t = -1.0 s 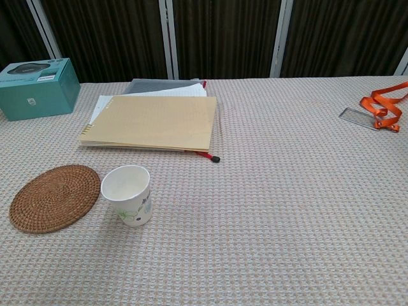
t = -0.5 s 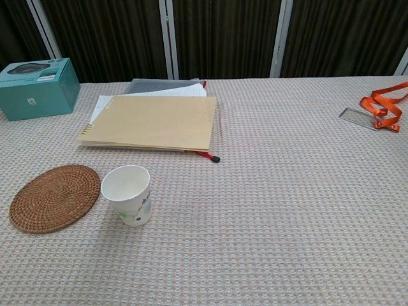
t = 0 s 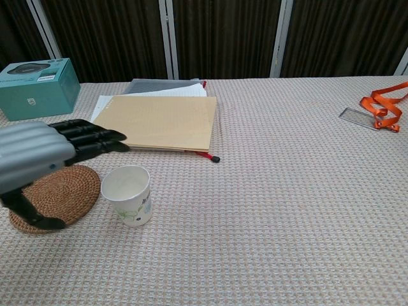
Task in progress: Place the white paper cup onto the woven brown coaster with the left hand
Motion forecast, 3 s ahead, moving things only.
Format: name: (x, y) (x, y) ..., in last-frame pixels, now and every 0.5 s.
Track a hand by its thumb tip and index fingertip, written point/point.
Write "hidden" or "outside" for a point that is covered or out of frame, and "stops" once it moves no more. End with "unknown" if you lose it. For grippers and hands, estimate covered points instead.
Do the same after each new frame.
white paper cup: (128, 194) (128, 194) (126, 186) (96, 148) (35, 166) (42, 174) (45, 175)
left robot hand: (62, 224)/(127, 149) (124, 226)/(175, 170) (119, 205)/(146, 174) (91, 166)/(114, 135) (31, 183)/(54, 154) (36, 198)/(71, 153) outside

